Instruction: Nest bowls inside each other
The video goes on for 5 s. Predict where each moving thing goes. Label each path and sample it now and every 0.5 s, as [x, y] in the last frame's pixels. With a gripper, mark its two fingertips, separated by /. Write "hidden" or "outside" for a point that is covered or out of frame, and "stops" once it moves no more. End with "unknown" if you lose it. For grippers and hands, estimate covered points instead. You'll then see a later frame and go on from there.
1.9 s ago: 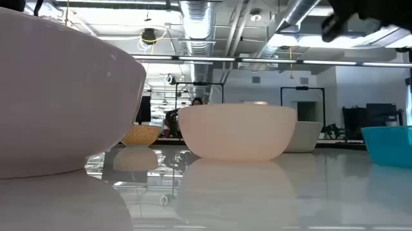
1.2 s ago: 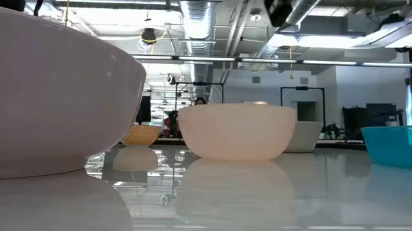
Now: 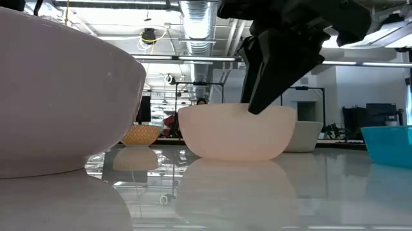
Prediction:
light pink bowl: [238, 132] [249, 133] [230, 90] [344, 87] [346, 100] [348, 114] [350, 112] [351, 112] [347, 112] hidden [71, 27]
black robot gripper: [253, 114]/[243, 112] [245, 115]/[245, 112] [225, 14]/[229, 13] outside outside outside [301, 48]/[309, 45] outside outside outside [109, 29]/[116, 35]

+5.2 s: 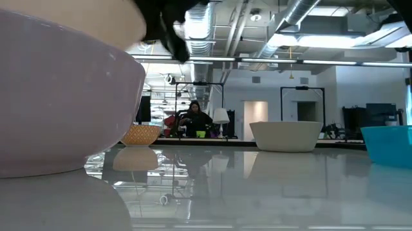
light pink bowl: [71, 27] [57, 60] [59, 87] hidden hidden hidden hidden hidden hidden hidden hidden
black robot gripper: [109, 29]/[116, 35] [92, 55]/[103, 65] [77, 55]/[103, 74] outside [35, 39]/[63, 55] [32, 55]/[58, 67] [42, 71]/[64, 80] [145, 34]/[153, 32] [258, 66]/[263, 61] [290, 97]/[285, 90] [272, 99]/[262, 92]

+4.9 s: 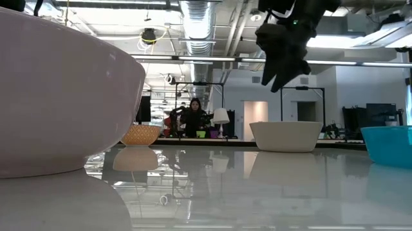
beige bowl: [286, 137] [286, 137] [287, 131] [271, 118] [193, 77] [115, 37] [67, 20] [65, 36] [63, 49] [60, 56] [58, 61]
black robot gripper: [274, 92]/[264, 85] [264, 124]/[252, 121] [264, 125]/[258, 122] [265, 125]/[263, 123] outside outside outside outside outside outside outside

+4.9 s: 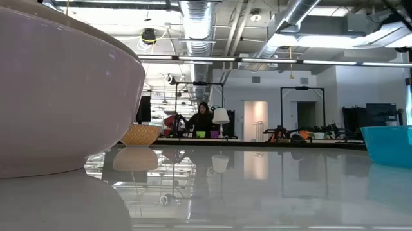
orange patterned bowl: [140, 135] [140, 135] [140, 135] [140, 135] [149, 124] [159, 78] [121, 13] [78, 13] hidden hidden hidden
black robot gripper: outside outside outside [135, 136]/[133, 128] [142, 128]/[142, 121] [148, 79]/[150, 74] outside outside outside outside [48, 61]/[58, 64]

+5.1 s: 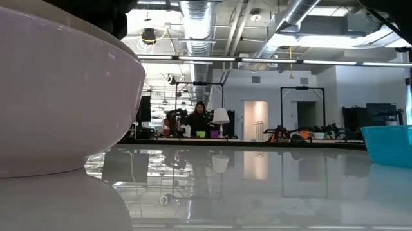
teal plastic bowl: [398, 146] [398, 146] [398, 146] [398, 146] [398, 146] [398, 146] [398, 146] [398, 146] [394, 146] [362, 93] [293, 42]
black robot gripper: [48, 61]/[58, 64] [42, 58]/[64, 64] [66, 36]/[82, 39] [159, 24]/[164, 21] [287, 46]/[290, 40] [384, 68]/[386, 61] [410, 133]/[410, 124] [397, 151]/[399, 141] [400, 167]/[399, 158] [351, 104]/[353, 98] [272, 39]/[276, 35]

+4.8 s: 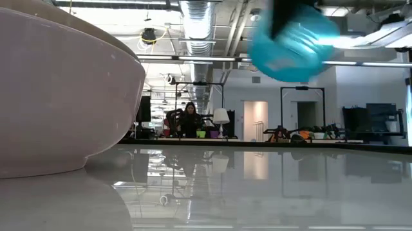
teal plastic bowl: [293, 42] hidden [61, 6] [63, 22] [69, 37] [72, 40] [72, 41] hidden hidden hidden hidden
black robot gripper: [272, 39]/[276, 35] outside outside [42, 26]/[46, 29] [46, 30]/[50, 33] [43, 32]/[57, 38] [39, 31]/[61, 40] outside outside [302, 64]/[311, 50] [311, 79]/[318, 66]

